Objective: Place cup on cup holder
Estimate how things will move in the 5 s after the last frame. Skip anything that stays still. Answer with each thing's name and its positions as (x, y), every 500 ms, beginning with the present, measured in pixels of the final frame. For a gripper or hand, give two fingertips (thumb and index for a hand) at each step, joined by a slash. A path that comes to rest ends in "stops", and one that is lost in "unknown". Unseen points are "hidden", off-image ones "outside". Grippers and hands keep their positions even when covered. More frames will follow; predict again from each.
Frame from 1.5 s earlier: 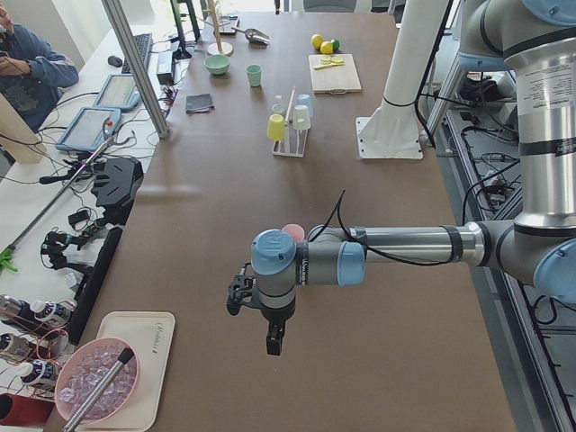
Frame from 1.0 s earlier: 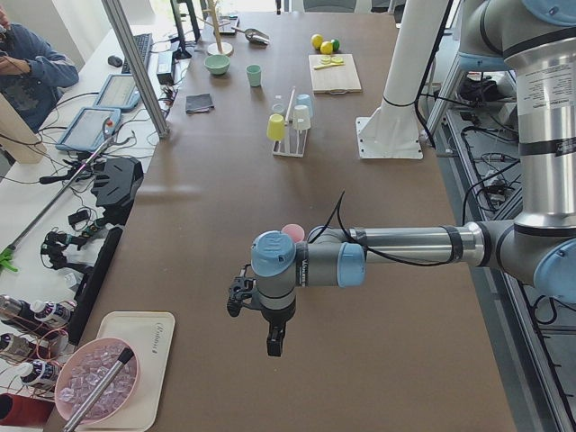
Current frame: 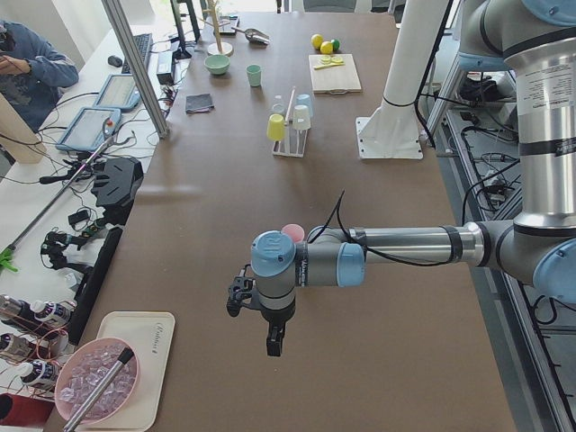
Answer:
robot's left gripper: (277, 351)/(283, 317) (277, 351)/(283, 317) (276, 350)/(282, 316) (275, 350)/(282, 316) (275, 350)/(282, 316) (276, 352)/(282, 318) (276, 351)/(282, 317) (277, 349)/(283, 315) (280, 337)/(279, 302) (268, 327)/(268, 293) (250, 327)/(255, 294)
robot's right gripper: (277, 12)/(275, 3) (277, 11)/(275, 3) (277, 12)/(276, 3) (278, 12)/(276, 3) (278, 12)/(276, 3) (278, 12)/(276, 3) (278, 12)/(276, 3) (277, 12)/(276, 3) (275, 11)/(273, 2) (264, 13)/(263, 4) (257, 22)/(256, 13)

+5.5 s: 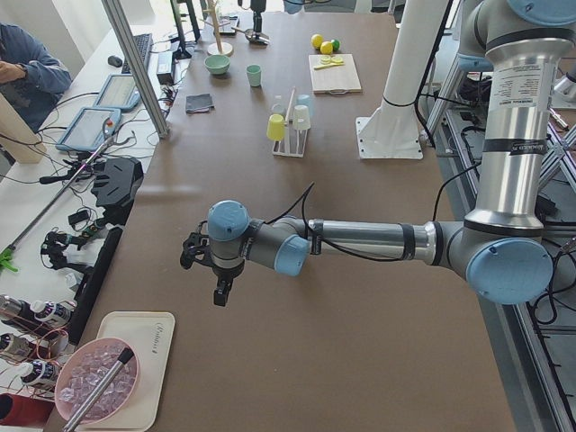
robot's left gripper: (223, 300)/(233, 270) (212, 271)/(223, 246) (226, 250)/(237, 231) (247, 240)/(258, 224) (268, 235)/(278, 220) (277, 233)/(289, 216) (276, 231)/(291, 216) (271, 232)/(290, 219) (275, 232)/(294, 221) (277, 239)/(298, 228) (286, 249)/(306, 238)
robot's right gripper: (255, 38)/(253, 30) (251, 51)/(248, 43) (240, 60)/(236, 52) (238, 70)/(232, 61) (241, 76)/(234, 68) (246, 81)/(238, 73) (249, 82)/(240, 74) (254, 84)/(245, 76) (257, 82)/(247, 75) (258, 80)/(250, 75) (250, 71)/(243, 67)

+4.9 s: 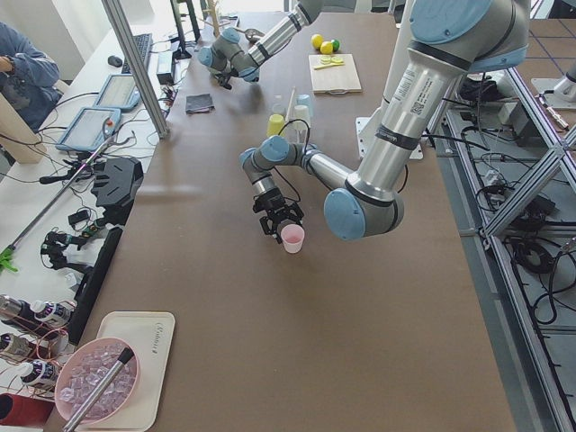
pink cup: (292, 239) (302, 227) (311, 216) (318, 197) (315, 163) (306, 141) (304, 128) (301, 114) (299, 105) stops
green cup: (254, 76) (241, 71) (228, 66) (217, 63) (215, 65) (223, 69) (240, 72) (257, 76) (269, 81) (272, 89) (273, 93)
seated person's right-side hand: (0, 58)/(0, 65) (1, 56)/(0, 62) (1, 54)/(0, 60) (2, 47)/(0, 52) (3, 32)/(0, 31) (2, 35)/(0, 36) (4, 43)/(1, 48) (7, 52)/(1, 60) stops
robot's left gripper: (285, 248)/(305, 237) (292, 255)/(309, 246) (305, 248)/(319, 237) (310, 206)/(322, 193) (310, 169)/(324, 158) (293, 142)/(308, 133) (285, 120)/(299, 111) (289, 113)/(302, 104) stops
robot's right gripper: (252, 73)/(245, 68) (238, 65)/(230, 60) (230, 63)/(221, 59) (220, 69)/(212, 64) (214, 69)/(207, 65) (224, 74)/(217, 72) (236, 80)/(228, 78) (257, 80)/(246, 81) (270, 79)/(258, 81) (273, 92)/(260, 92) (275, 94)/(262, 95)

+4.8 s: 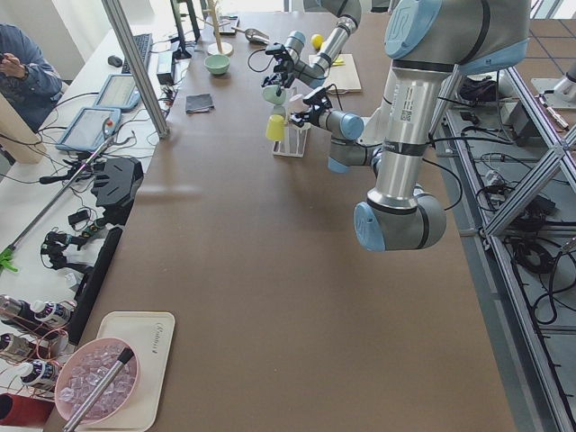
pink cup: (298, 105) (297, 107) (297, 109) (295, 111) (299, 126) (301, 133) stops
green cup: (274, 94) (273, 93) (272, 93) (274, 93) (278, 102) (280, 106) stops
seated person's right-side hand: (4, 56)/(0, 63) (5, 56)/(0, 63) (6, 56)/(0, 63) (7, 55)/(1, 62) (6, 55)/(0, 62) (5, 57)/(0, 63) (4, 60)/(0, 65) (4, 63)/(0, 68) (5, 66)/(0, 71) stops
robot's left gripper: (291, 114)/(304, 105) (291, 116)/(303, 107) (291, 118)/(303, 110) (289, 120)/(301, 111) (287, 122)/(303, 110) (288, 125)/(303, 113) (302, 123)/(318, 110) (307, 129)/(324, 116) (296, 153)/(313, 141) (281, 195)/(295, 180) (268, 248)/(277, 226)
robot's right gripper: (275, 95)/(262, 95) (273, 92)/(261, 92) (274, 94)/(261, 95) (275, 93)/(263, 94) (276, 88)/(262, 89) (267, 78)/(251, 79) (246, 61)/(232, 59) (247, 53)/(237, 46) (251, 41)/(244, 30) (259, 32)/(255, 19) (271, 29)/(270, 19)

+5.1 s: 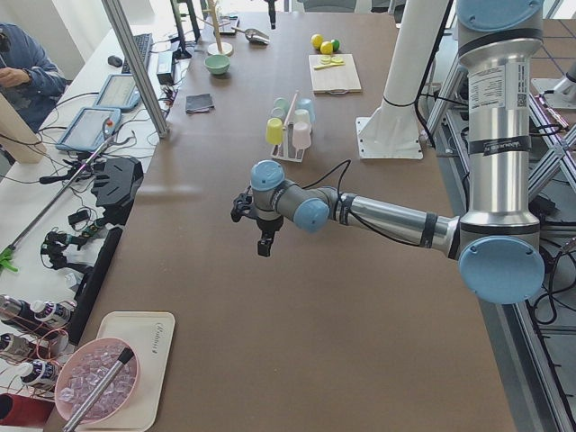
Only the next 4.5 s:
seated person's right-side hand: (4, 68)/(0, 74) (6, 44)/(1, 47) (8, 23)/(3, 23) (10, 37)/(6, 39) (13, 52)/(9, 55) (18, 66)/(14, 71) (26, 80)/(21, 87) (34, 94)/(28, 104) stops
robot's left gripper: (267, 255)/(276, 231) (265, 289)/(269, 260) (263, 306)/(268, 274) (270, 319)/(274, 285) (274, 329)/(275, 294) (281, 328)/(281, 292) (279, 324)/(279, 288) (280, 325)/(281, 290) stops
robot's right gripper: (272, 28)/(270, 18) (276, 18)/(275, 10) (278, 15)/(277, 8) (281, 11)/(281, 4) stops

